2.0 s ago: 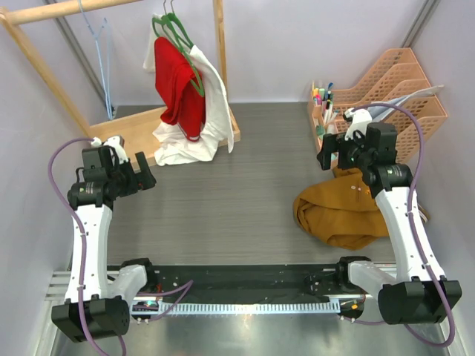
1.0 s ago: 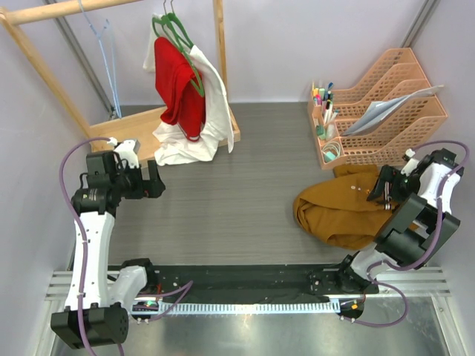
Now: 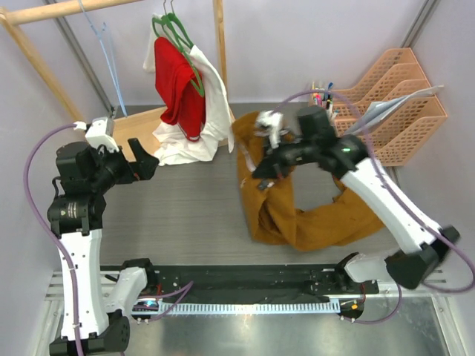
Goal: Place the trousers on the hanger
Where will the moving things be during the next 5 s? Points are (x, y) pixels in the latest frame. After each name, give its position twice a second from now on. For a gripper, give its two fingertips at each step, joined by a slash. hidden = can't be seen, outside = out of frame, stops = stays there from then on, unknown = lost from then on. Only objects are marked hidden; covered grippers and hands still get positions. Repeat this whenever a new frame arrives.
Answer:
brown trousers: (295, 200) (269, 227) (261, 231) (261, 231) (261, 223) (260, 217) (260, 217) (260, 217) (260, 217) (260, 217) (256, 214)
robot's left gripper: (131, 161)/(158, 159) (121, 159)/(149, 156) (165, 183)/(177, 206) (153, 217)/(162, 237) (147, 190)/(161, 204) (151, 174)/(167, 189) (148, 206)/(158, 229) (145, 218)/(149, 229) (127, 197)/(132, 206) (151, 214)/(153, 238) (142, 214)/(142, 214)
robot's right gripper: (253, 174)/(253, 174) (235, 178)/(243, 150) (367, 203)/(378, 183) (364, 221)/(373, 205) (357, 211)/(368, 197) (379, 204)/(390, 186) (369, 233)/(375, 212) (365, 231)/(371, 209) (371, 213)/(380, 192) stops

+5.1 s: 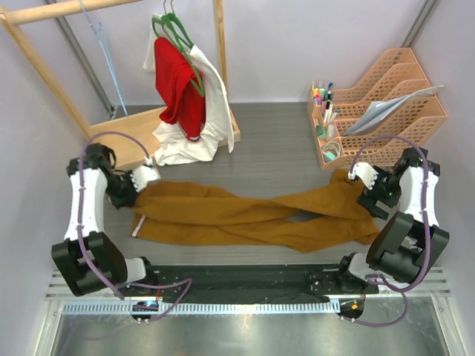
brown trousers: (255, 214) (242, 214) (242, 214) (241, 212) (241, 210) (243, 211) (241, 205) (240, 204) (240, 203) (235, 200) (236, 205)
robot's left gripper: (134, 205)/(134, 205) (126, 203)/(126, 203) (126, 204)/(127, 204) (128, 206)/(128, 206) (131, 189)/(131, 189) (122, 190)/(123, 191) (107, 167)/(130, 176) (125, 222)/(145, 230) (121, 227)/(140, 234) (131, 232)/(132, 232) (96, 211)/(96, 211)
robot's right gripper: (372, 215)/(381, 193) (352, 215)/(363, 193) (338, 230)/(347, 207) (349, 200)/(350, 199) (388, 169)/(389, 169) (370, 171)/(370, 171) (372, 175)/(387, 158) (350, 230)/(365, 216) (349, 223)/(351, 222) (370, 197)/(371, 195) (376, 225)/(391, 211)

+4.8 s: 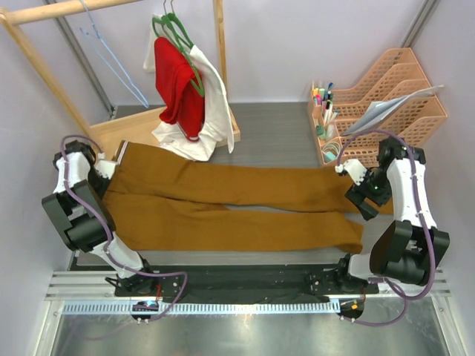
brown trousers: (236, 205) (236, 206) (237, 207) (240, 208) (247, 209) (246, 214) stops
robot's left gripper: (98, 211)/(98, 211) (99, 217)/(99, 217) (101, 221)/(101, 221) (104, 224)/(104, 224) (102, 224)/(103, 225) (87, 229)/(100, 231) (105, 171)/(124, 184) (117, 167)/(134, 177) (114, 149)/(128, 164) (117, 152)/(125, 167) (120, 157)/(125, 171)
robot's right gripper: (366, 219)/(378, 203) (372, 234)/(384, 230) (355, 229)/(372, 225) (372, 228)/(373, 228) (423, 232)/(424, 232) (404, 241)/(427, 239) (387, 192)/(407, 183) (381, 173)/(397, 172) (374, 178)/(387, 177) (370, 187)/(376, 186) (371, 189)/(375, 187)

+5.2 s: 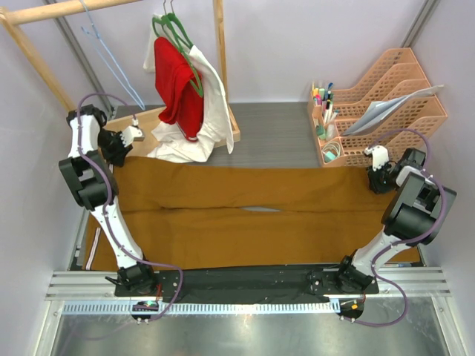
brown trousers: (246, 214) (245, 221) (242, 231) (243, 231) (244, 227) (243, 223) (238, 234) stops
robot's left gripper: (123, 163)/(123, 166) (117, 165)/(117, 165) (99, 192)/(99, 192) (103, 198)/(103, 199) (103, 200)/(103, 200) (93, 162)/(94, 162) (88, 201)/(89, 201) (104, 251)/(104, 251) (93, 236)/(93, 236) (73, 215)/(88, 233) (75, 200)/(93, 217)
robot's right gripper: (371, 189)/(375, 187) (373, 196)/(376, 194) (371, 230)/(375, 226) (387, 201)/(401, 189) (382, 203)/(383, 201) (399, 161)/(399, 160) (420, 205)/(420, 205) (403, 243)/(403, 242) (408, 233)/(408, 233) (413, 240)/(427, 224) (382, 243)/(391, 231)

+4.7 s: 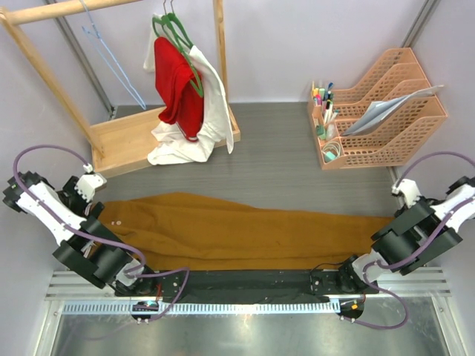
brown trousers: (237, 237) (237, 237) (237, 237) (237, 233) (237, 223) (237, 220) stops
robot's left gripper: (81, 207)/(97, 224) (65, 180)/(90, 198) (108, 221)/(122, 231) (112, 226)/(123, 230) (112, 193)/(128, 198) (118, 220)/(133, 231) (110, 222)/(123, 237) (111, 232)/(120, 250) (107, 230)/(108, 230) (104, 224)/(104, 224) (102, 222)/(102, 222)
robot's right gripper: (400, 234)/(410, 220) (380, 247)/(389, 235) (384, 246)/(394, 235) (382, 238)/(394, 229) (383, 210)/(398, 203) (389, 228)/(399, 218) (387, 230)/(394, 221) (393, 221)/(394, 221) (397, 213)/(397, 212) (389, 229)/(395, 216) (374, 238)/(377, 227)

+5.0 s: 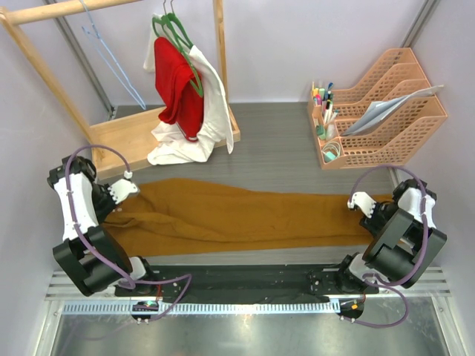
robot's left gripper: (102, 222)/(102, 222) (102, 222)/(102, 222) (96, 217)/(96, 217) (102, 238)/(102, 238) (102, 235)/(104, 238) (98, 193)/(113, 213) (120, 208)/(134, 225) (120, 209)/(135, 224) (120, 209)/(135, 225) (120, 210)/(135, 225) (115, 210)/(132, 224)
robot's right gripper: (374, 238)/(378, 227) (375, 230)/(375, 230) (390, 219)/(390, 218) (386, 232)/(386, 232) (387, 235)/(387, 234) (402, 207)/(411, 197) (378, 207)/(385, 199) (386, 205)/(386, 205) (382, 218)/(399, 200) (386, 207)/(389, 205) (385, 215)/(406, 209)

